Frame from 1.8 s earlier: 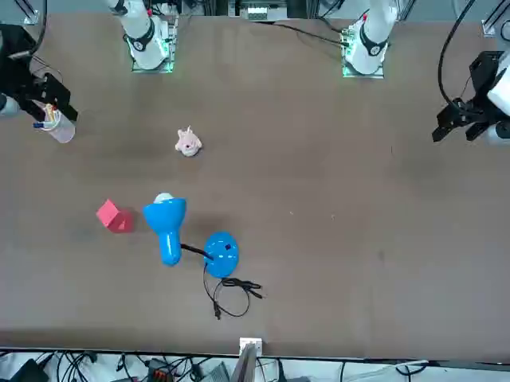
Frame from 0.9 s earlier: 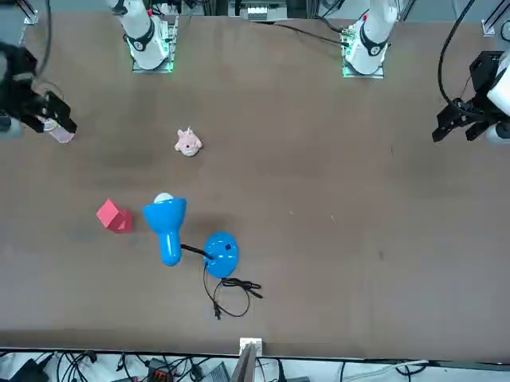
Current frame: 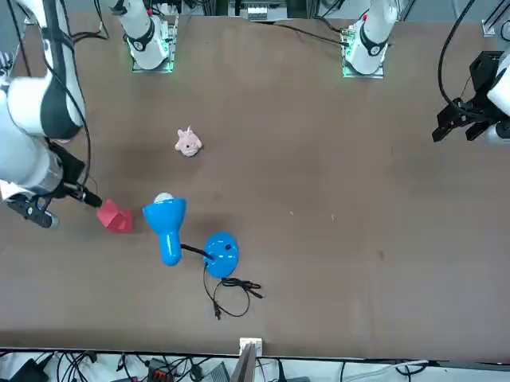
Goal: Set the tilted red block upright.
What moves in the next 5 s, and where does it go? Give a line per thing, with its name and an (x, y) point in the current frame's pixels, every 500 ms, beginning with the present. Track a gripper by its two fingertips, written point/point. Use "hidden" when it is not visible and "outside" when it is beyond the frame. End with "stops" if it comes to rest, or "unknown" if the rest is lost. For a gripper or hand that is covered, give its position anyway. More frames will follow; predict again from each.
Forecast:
left gripper: (100, 205)/(84, 201) (104, 218)/(96, 223) (108, 218)/(99, 223) (110, 219)/(102, 224) (112, 220)/(105, 226) (115, 221)/(108, 227) stops

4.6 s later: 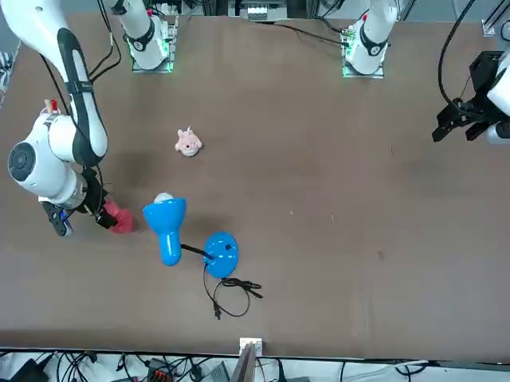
left gripper: (116, 222)/(108, 228) (117, 222)/(109, 228) (118, 223)/(109, 228) (118, 218)/(108, 222) (118, 213)/(105, 213) (118, 213)/(104, 212) (120, 214)/(107, 214) stops

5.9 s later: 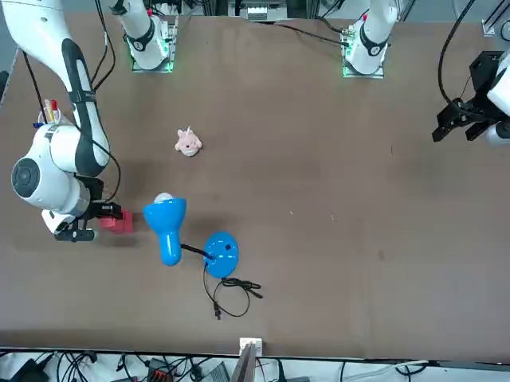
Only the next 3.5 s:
left gripper: (122, 216)/(110, 216) (122, 216)/(110, 216) (122, 217)/(107, 217) (120, 218)/(100, 220) (111, 215)/(87, 216) (88, 194)/(61, 196) (70, 154)/(38, 155) (75, 138)/(42, 137)

